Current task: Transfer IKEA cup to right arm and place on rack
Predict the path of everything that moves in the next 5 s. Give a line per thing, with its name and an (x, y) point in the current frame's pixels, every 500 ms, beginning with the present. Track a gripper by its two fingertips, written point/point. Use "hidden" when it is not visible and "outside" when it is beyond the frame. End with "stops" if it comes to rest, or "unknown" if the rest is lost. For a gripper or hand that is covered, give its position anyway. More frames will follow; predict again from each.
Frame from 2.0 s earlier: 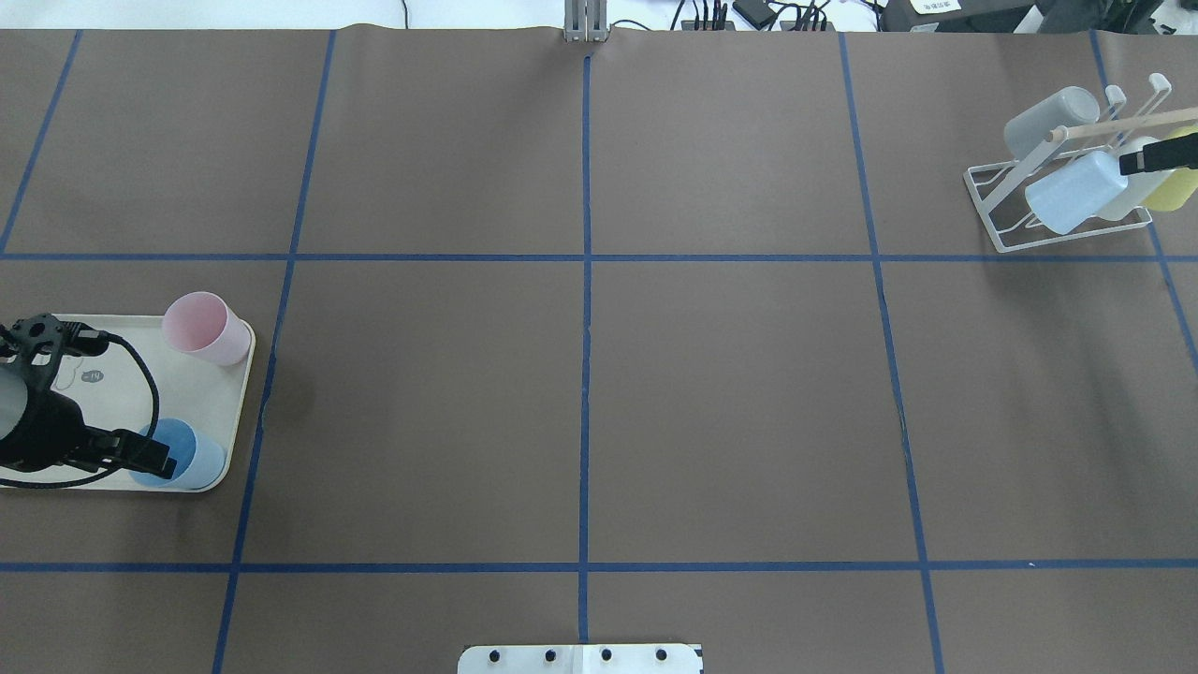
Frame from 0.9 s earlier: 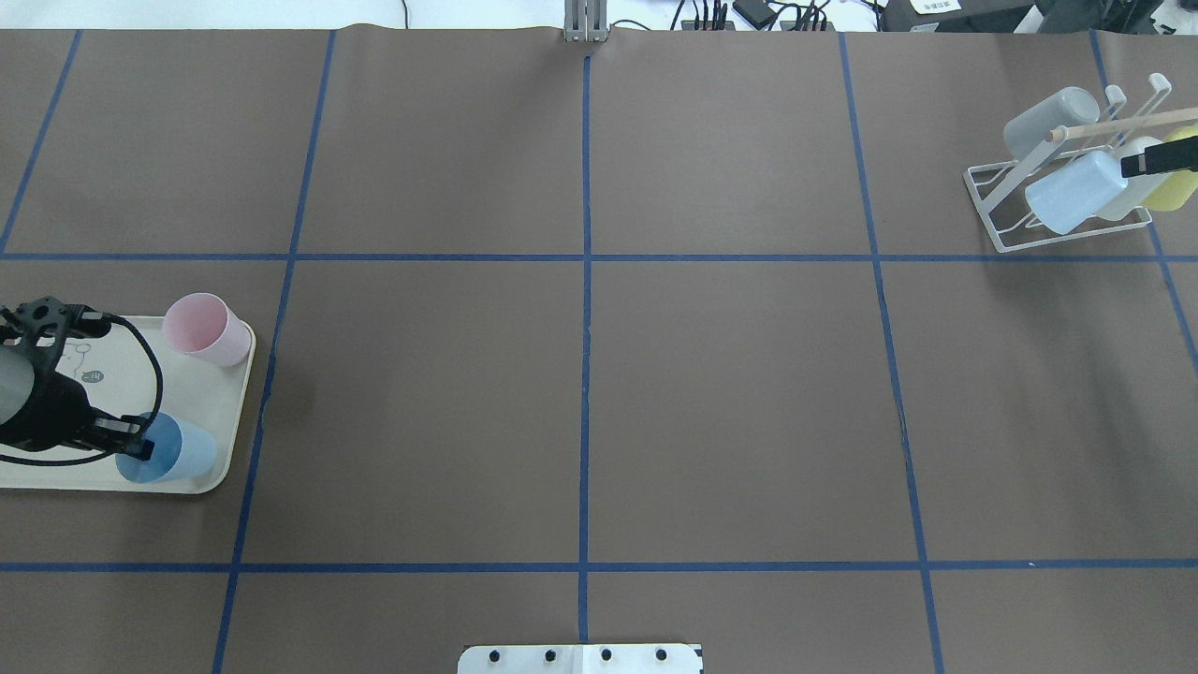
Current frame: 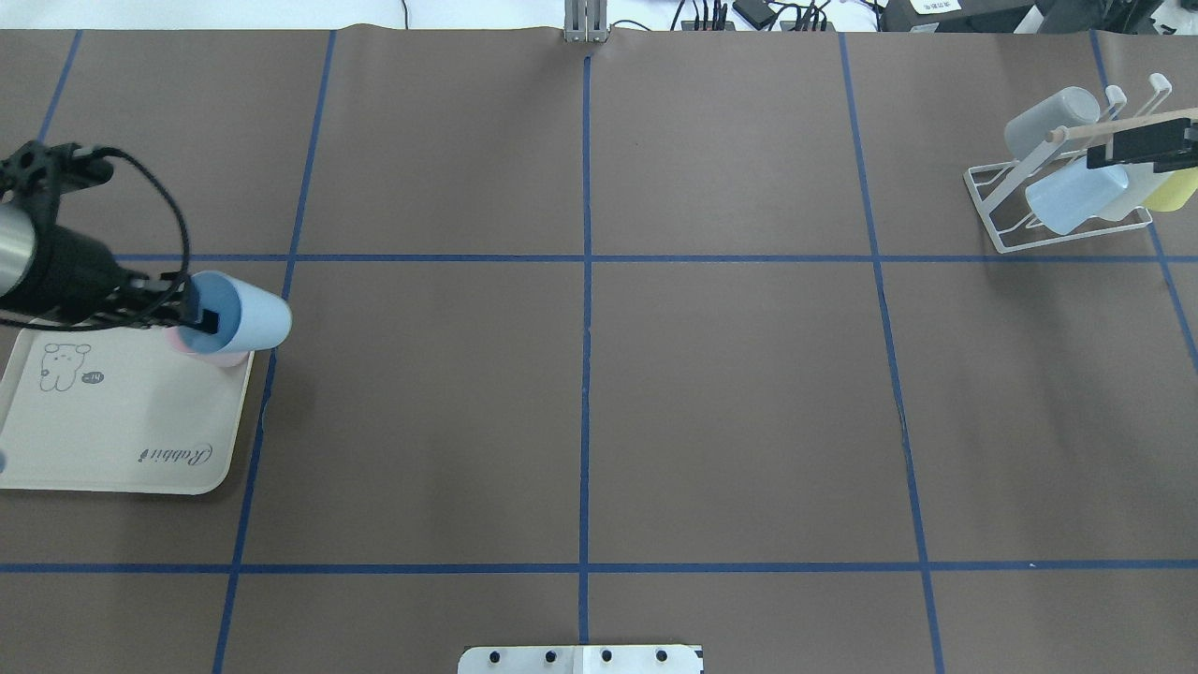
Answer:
light blue cup: (234, 313) (342, 228) (450, 143) (453, 162) (462, 199) (479, 224) (505, 242) (515, 247) (517, 247) (517, 249) (543, 248)
robot's left gripper: (211, 327)/(213, 326) (370, 236)/(372, 235) (448, 169)/(448, 167) (469, 198)/(468, 195) (476, 230)/(475, 227) (500, 266)/(498, 263) (526, 280)/(525, 277) (533, 279)/(532, 276) (535, 279)/(534, 276) (540, 290)/(528, 263) (535, 318)/(497, 240)
robot's right gripper: (1088, 160)/(1150, 163) (920, 180)/(971, 204) (789, 192)/(831, 235) (707, 206)/(735, 266) (565, 213)/(596, 284) (536, 204)/(567, 278) (537, 198)/(566, 276) (539, 198)/(567, 276) (538, 200)/(566, 275) (534, 209)/(554, 266) (545, 206)/(563, 264)

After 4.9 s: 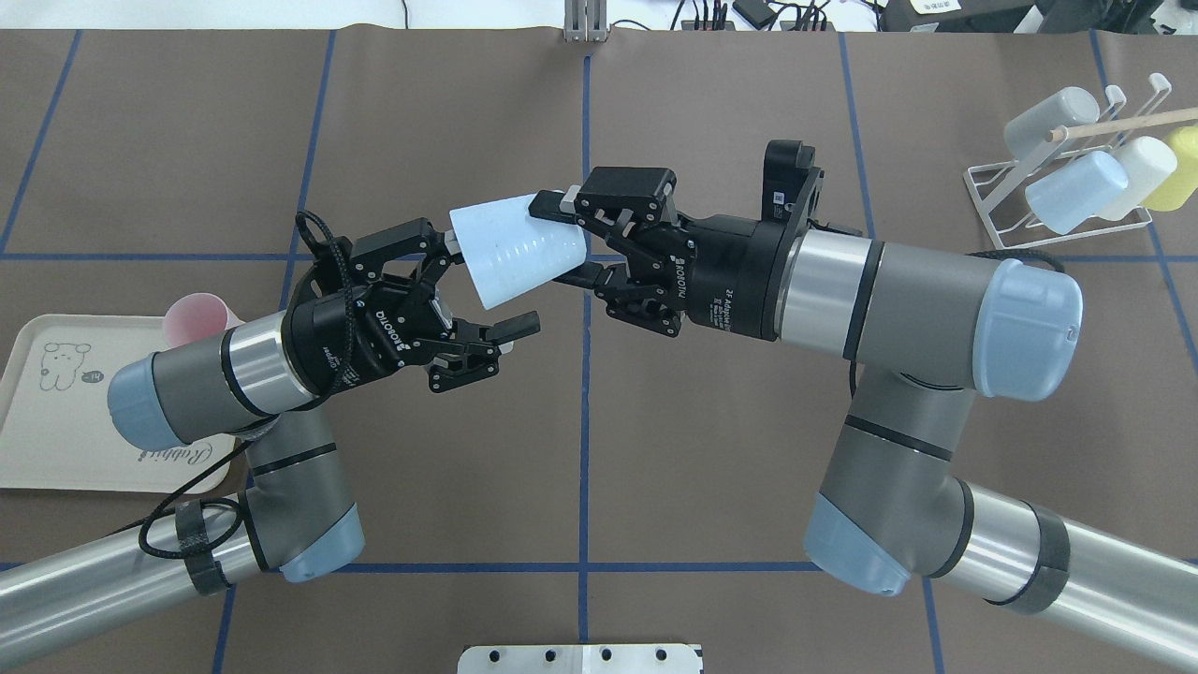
light blue cup: (517, 247) (626, 249) (764, 191) (929, 87) (1072, 5) (1132, 3) (1146, 23) (1153, 43) (1149, 63) (1145, 73) (1142, 75)
robot's left gripper: (539, 309)/(510, 247) (529, 318)/(491, 240) (528, 318)/(491, 241) (530, 318)/(493, 241) (529, 318)/(493, 242) (526, 322)/(492, 246) (528, 324)/(494, 249) (530, 326)/(496, 250) (531, 329)/(498, 253) stops
robot's right gripper: (537, 207)/(556, 265) (637, 214)/(646, 267) (780, 160)/(790, 204) (948, 55)/(979, 86) outside outside outside (1161, 15)/outside (1153, 37)/outside (1146, 50)/(1196, 54) (1140, 63)/(1191, 67)

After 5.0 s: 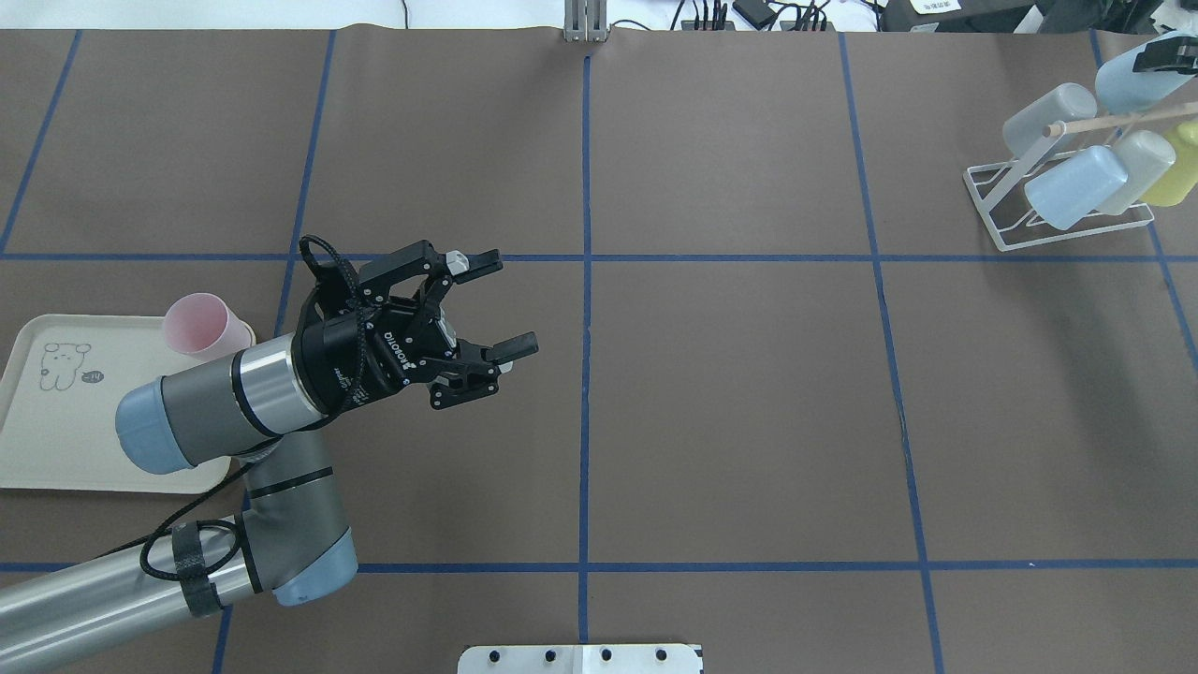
light blue cup: (1142, 75) (1134, 77) (1131, 79) (1125, 85) (1117, 94) (1101, 109) (1091, 115) stops
robot's left gripper: (536, 337)/(503, 262) (539, 342)/(505, 268) (544, 349)/(510, 275) (547, 352)/(512, 279) (547, 353)/(512, 279) (547, 351)/(512, 277) (482, 341)/(447, 281) (336, 276)/(321, 246) (217, 203)/(244, 192) (152, 184)/(209, 187) (137, 238)/(200, 244)
robot's right gripper: (1139, 63)/(1190, 67) (1130, 65)/(1179, 69) (1128, 69)/(1177, 73) (1125, 79)/(1174, 82) (1111, 86)/(1160, 89) (1091, 86)/(1158, 90) (1082, 86)/(1146, 91) (1095, 101)/(1158, 112) (1107, 117)/(1169, 129) (1105, 135)/(1163, 148) (1102, 146)/(1160, 158)

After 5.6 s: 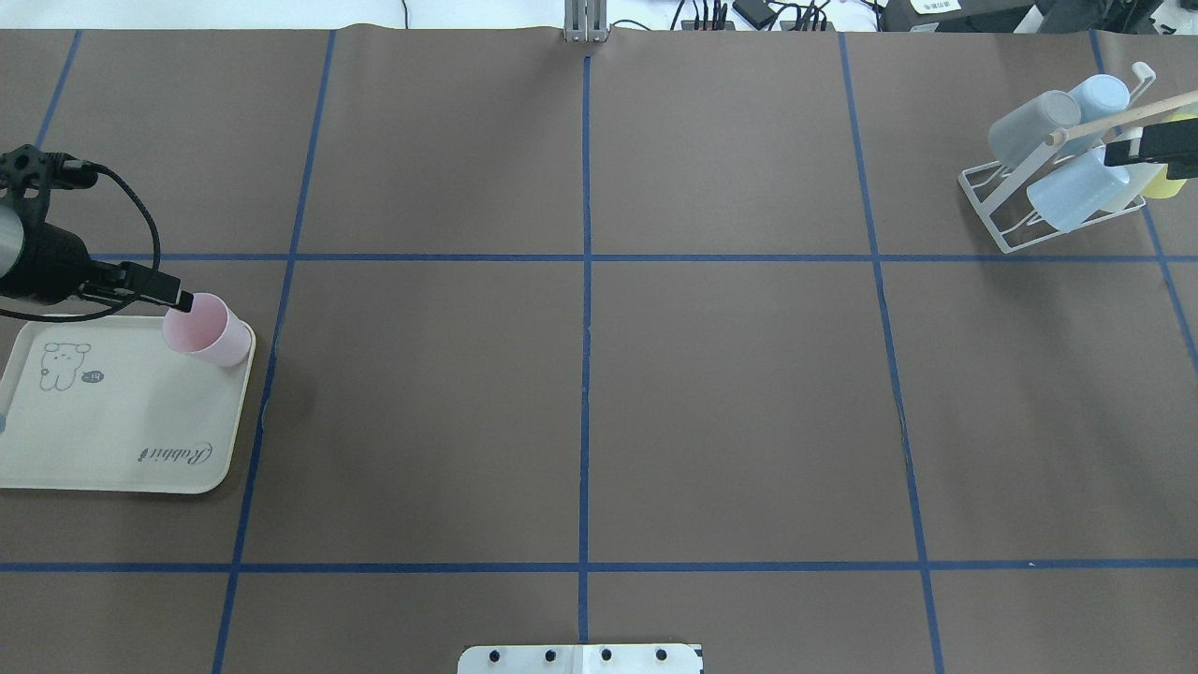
pink cup: (206, 328) (206, 328) (208, 328) (194, 313) (156, 277) (313, 237) (511, 211) (569, 200) (605, 213) (646, 236) (663, 236)
robot's left gripper: (128, 301)/(191, 305) (143, 321)/(204, 324) (160, 338)/(210, 341) (185, 341)/(187, 341) (116, 287)/(117, 287) (261, 243)/(263, 242) (514, 243)/(515, 241) (557, 237)/(556, 235) (622, 249)/(621, 247) (645, 279)/(644, 276) (664, 280)/(663, 277)
robot's right gripper: (1108, 156)/(1166, 168) (1114, 165)/(1171, 176) (1115, 166)/(1172, 177) (1116, 167)/(1173, 178) (1111, 163)/(1168, 174) (1042, 174)/(1095, 191) (931, 138)/(969, 188) (825, 86)/(846, 173) (769, 94)/(775, 199) (746, 97)/(748, 210) (733, 109)/(737, 221)

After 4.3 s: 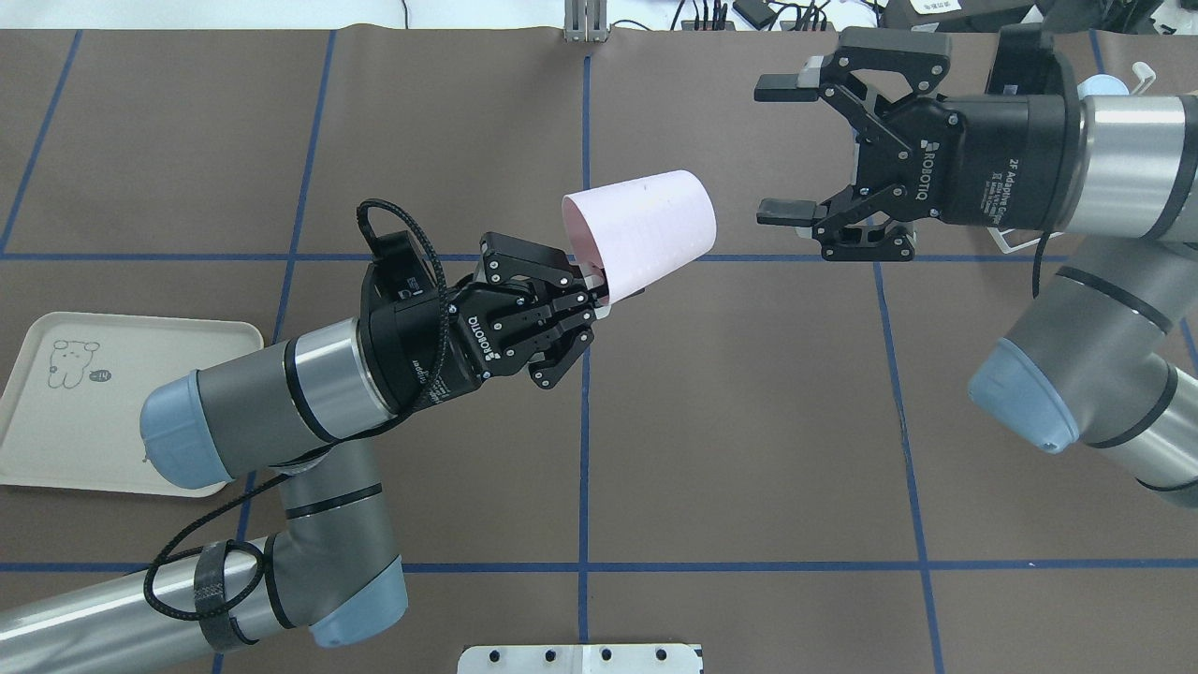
pink cup: (638, 232) (657, 239) (672, 232) (682, 228) (685, 227) (690, 226) (696, 225) (698, 225) (717, 226) (735, 228) (805, 176)
robot's left gripper: (639, 274)/(638, 271) (657, 281)/(656, 279) (674, 275)/(673, 273) (680, 271)/(680, 268) (683, 270)/(682, 268) (690, 269)/(689, 266) (694, 267)/(694, 265) (697, 266)/(696, 263) (699, 285)/(691, 245) (694, 290)/(683, 235) (685, 290)/(674, 233)
robot's right gripper: (754, 95)/(757, 206) (737, 104)/(740, 216) (727, 120)/(731, 232) (722, 135)/(726, 245) (724, 138)/(727, 247) (726, 139)/(729, 248) (725, 141)/(728, 249) (719, 157)/(721, 239) (722, 160)/(724, 240) (737, 167)/(737, 245) (835, 123)/(826, 197)

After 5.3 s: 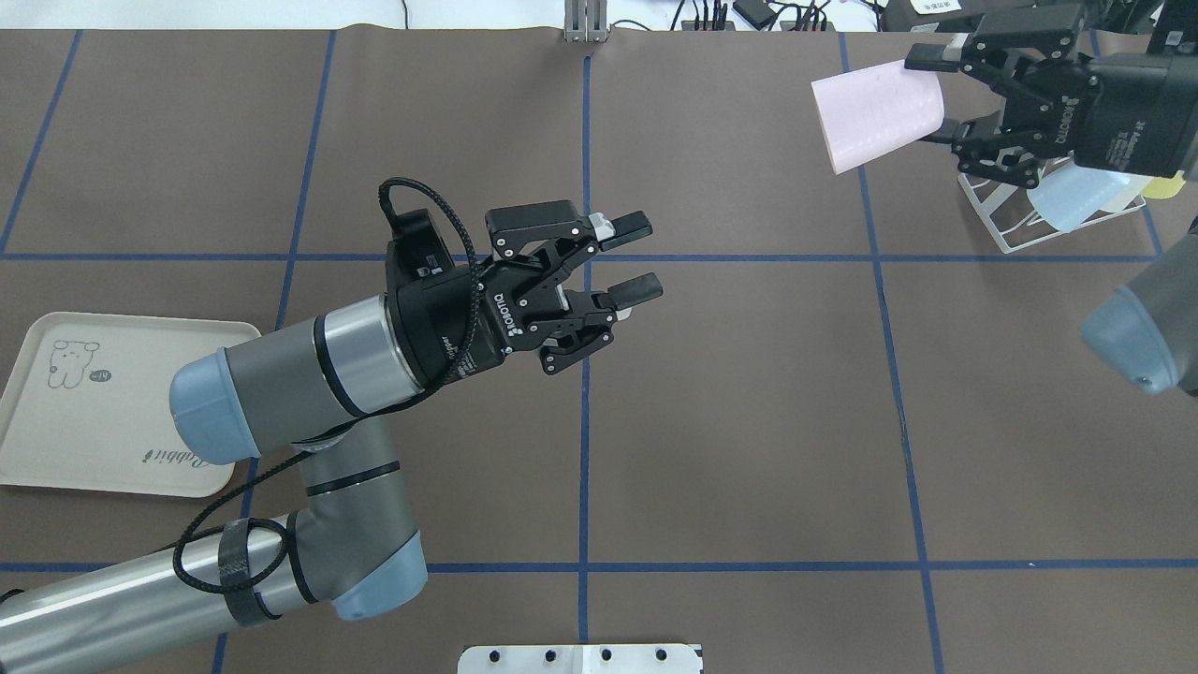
pink cup: (876, 114) (967, 73) (1091, 39) (1146, 33) (1170, 39) (1172, 50) (1168, 54) (1163, 61) (1157, 67) (1145, 74) (1130, 80)
robot's left gripper: (658, 281)/(647, 224) (551, 258)/(558, 222) (376, 219)/(404, 202) (236, 180)/(287, 182) (210, 191)/(265, 199) (212, 195)/(270, 202) (213, 194)/(272, 202) (217, 196)/(277, 201) (222, 194)/(281, 200) (223, 197)/(283, 203) (143, 173)/(200, 195)
robot's right gripper: (903, 62)/(901, 126) (984, 24)/(1009, 62) (1101, 0)/(1147, 13) outside (1172, 4)/outside (1171, 17)/outside (1164, 18)/outside (1155, 27)/outside (1151, 33)/outside (1150, 37)/outside (1177, 50)/outside

